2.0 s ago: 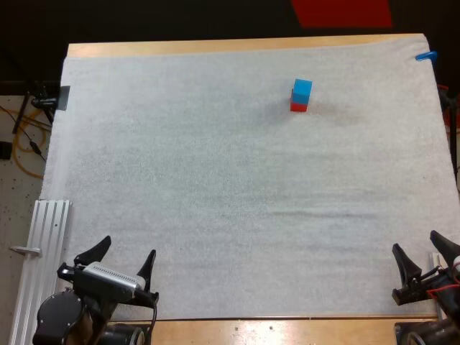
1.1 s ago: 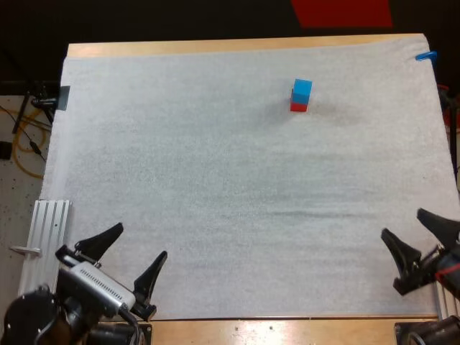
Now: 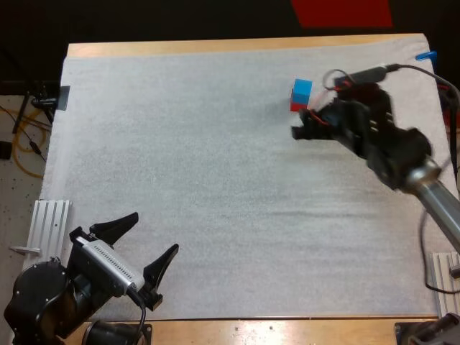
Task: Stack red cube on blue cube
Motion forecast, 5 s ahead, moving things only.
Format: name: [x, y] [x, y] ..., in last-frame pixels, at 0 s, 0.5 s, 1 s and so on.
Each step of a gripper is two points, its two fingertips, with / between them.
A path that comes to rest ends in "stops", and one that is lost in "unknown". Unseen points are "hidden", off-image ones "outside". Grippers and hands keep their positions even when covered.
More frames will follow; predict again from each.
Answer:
robot's right gripper: [325, 119]/[312, 90] [301, 106]/[292, 70] [301, 106]/[294, 71] [298, 104]/[294, 70] [298, 104]/[295, 71] [296, 107]/[292, 75] [296, 101]/[293, 82] [300, 91]/[296, 72] [279, 97]/[273, 76] [263, 145]/[255, 127] [260, 158]/[250, 134]

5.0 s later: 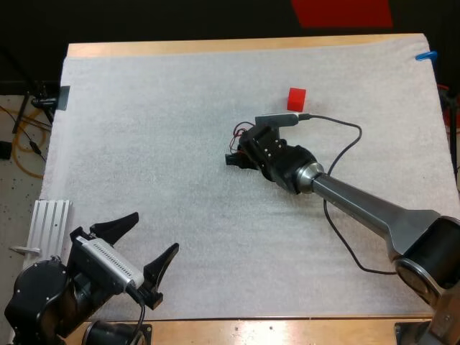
red cube: [296, 100] [296, 100] hidden hidden [296, 100] hidden hidden [294, 65] [280, 93] [267, 122] [256, 146]
robot's right gripper: [260, 158]/[250, 134] [265, 144]/[252, 116] [295, 109]/[287, 79] [295, 100]/[290, 70] [299, 104]/[296, 76] [298, 103]/[295, 84] [301, 77]/[297, 57] [304, 68]/[297, 46] [278, 128]/[267, 111] [264, 146]/[254, 129] [261, 151]/[251, 134]

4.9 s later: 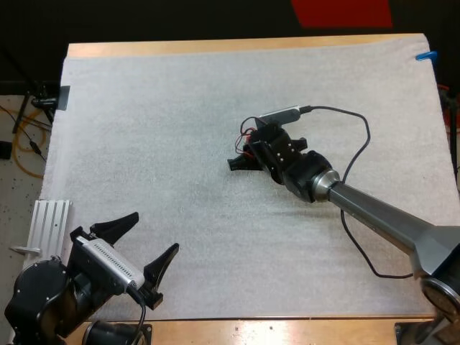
robot's left gripper: [157, 249]/[149, 217] [157, 249]/[149, 217] [157, 249]/[149, 217] [157, 249]/[149, 217] [157, 249]/[149, 217] [155, 212]/[147, 178] [107, 161]/[88, 126] [103, 202]/[82, 175] [96, 282]/[73, 269] [101, 293]/[82, 273] [117, 262]/[103, 236]
robot's right gripper: [261, 150]/[251, 134] [261, 153]/[252, 137] [259, 150]/[249, 134] [259, 151]/[247, 131] [261, 149]/[247, 124] [304, 106]/[293, 76] [438, 90]/[441, 55] outside outside outside [444, 242]/[448, 220]

